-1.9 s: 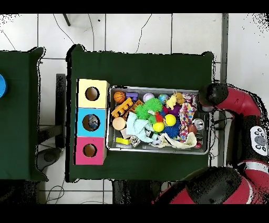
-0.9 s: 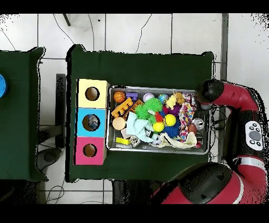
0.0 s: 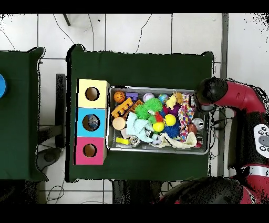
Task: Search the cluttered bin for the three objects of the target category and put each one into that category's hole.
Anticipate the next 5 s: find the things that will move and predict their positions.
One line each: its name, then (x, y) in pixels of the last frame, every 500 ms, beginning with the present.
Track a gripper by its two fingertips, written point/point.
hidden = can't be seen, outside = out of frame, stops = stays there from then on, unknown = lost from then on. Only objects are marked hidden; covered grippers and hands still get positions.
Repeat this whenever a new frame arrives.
gripper: (196, 106)/(198, 105) (192, 104)/(195, 104) (179, 99)/(181, 98) (155, 92)/(157, 92) (132, 94)/(134, 94) (122, 101)/(125, 101) (120, 102)/(122, 102) (109, 101)/(112, 101) (98, 104)/(101, 104) (98, 109)/(101, 109) (97, 117)/(99, 117)

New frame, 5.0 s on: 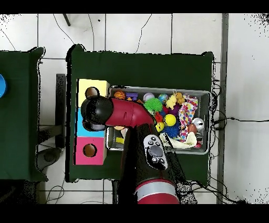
blue plastic bowl: (1, 86) (1, 86) (1, 86) (1, 86) (1, 86) (1, 86) (1, 84) (2, 81) (3, 80) hidden hidden
gripper: (96, 118)/(99, 118) (93, 118)/(96, 118) (89, 118)/(92, 118) (89, 127)/(91, 127) (90, 131)/(92, 131) (90, 131)/(92, 131) (90, 131)/(92, 131) (85, 129)/(93, 129) (85, 126)/(94, 126) (87, 125)/(95, 125) (95, 122)/(103, 122)

